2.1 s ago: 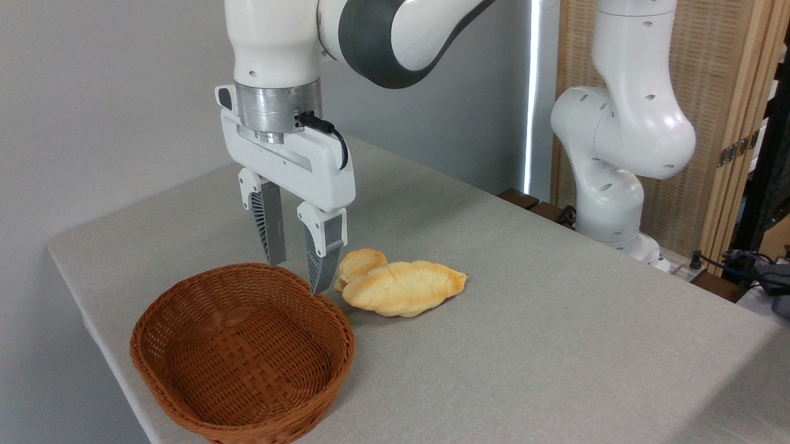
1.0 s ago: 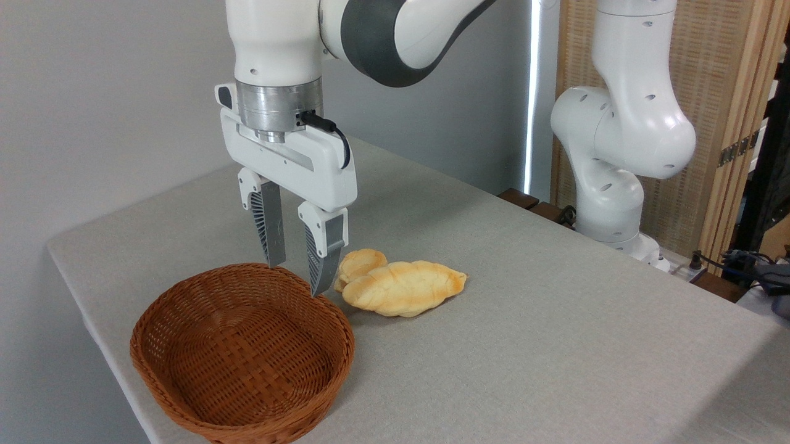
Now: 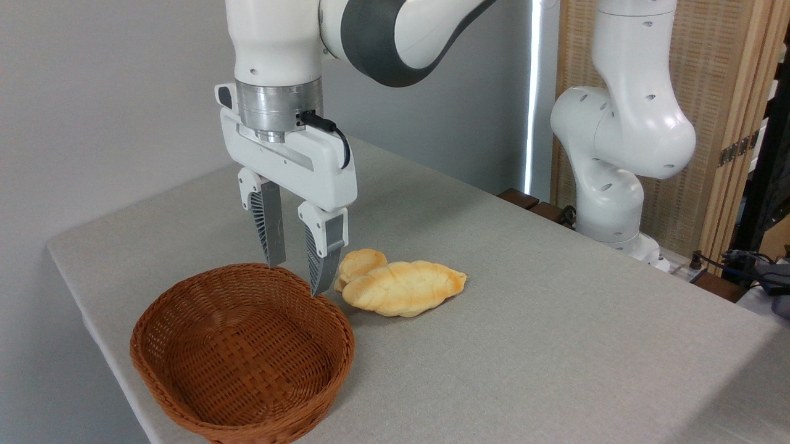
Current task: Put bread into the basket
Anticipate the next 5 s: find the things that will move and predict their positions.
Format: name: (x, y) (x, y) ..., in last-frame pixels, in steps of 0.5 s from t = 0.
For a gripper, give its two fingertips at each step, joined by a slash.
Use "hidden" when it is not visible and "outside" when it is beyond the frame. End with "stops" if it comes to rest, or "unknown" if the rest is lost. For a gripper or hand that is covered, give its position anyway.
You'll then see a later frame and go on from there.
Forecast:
robot gripper: (275, 265)/(317, 295) (275, 265)/(317, 295) (275, 265)/(317, 295) (275, 265)/(317, 295) (275, 265)/(317, 295) (282, 264)/(325, 293) (295, 261)/(336, 290) (318, 257)/(348, 287) (353, 250)/(364, 284) (402, 247)/(400, 291) (413, 256)/(410, 301)

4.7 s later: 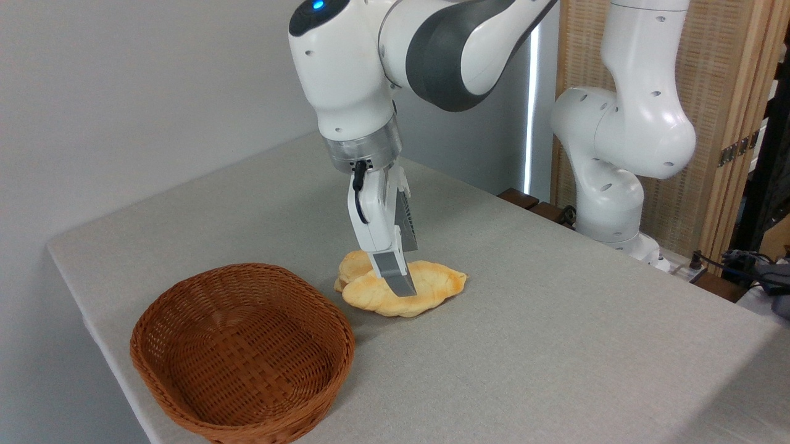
long braided bread: (404, 289) (404, 289) (404, 291) (405, 292) (405, 292) (405, 294) (397, 292) (361, 274) (304, 279) (257, 301) (248, 321)
robot gripper: (411, 250)/(407, 296) (415, 259)/(411, 305) (413, 266)/(411, 318) (413, 270)/(411, 323) (415, 273)/(412, 326) (414, 280)/(411, 319) (407, 277)/(405, 311) (372, 259)/(368, 293) (315, 266)/(314, 298) (265, 290)/(273, 321) (253, 308)/(267, 340)

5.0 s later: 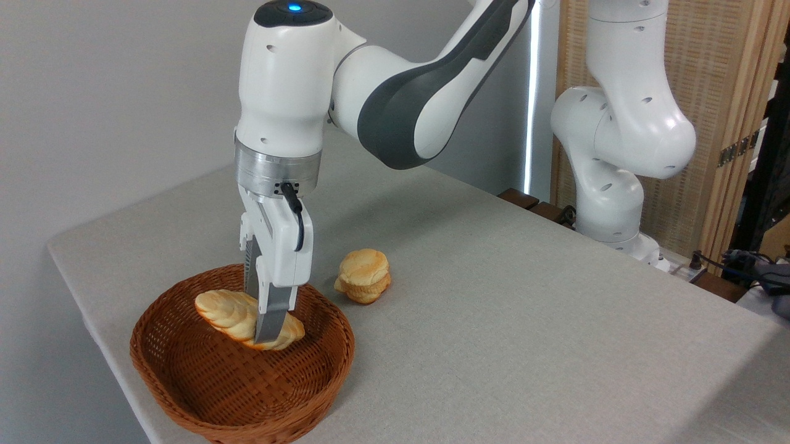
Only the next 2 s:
long braided bread: (248, 321) (231, 366) stops
robot gripper: (253, 308)/(267, 340) (251, 305)/(269, 352) (274, 285)/(301, 324) (294, 271)/(330, 303) (307, 269)/(349, 296)

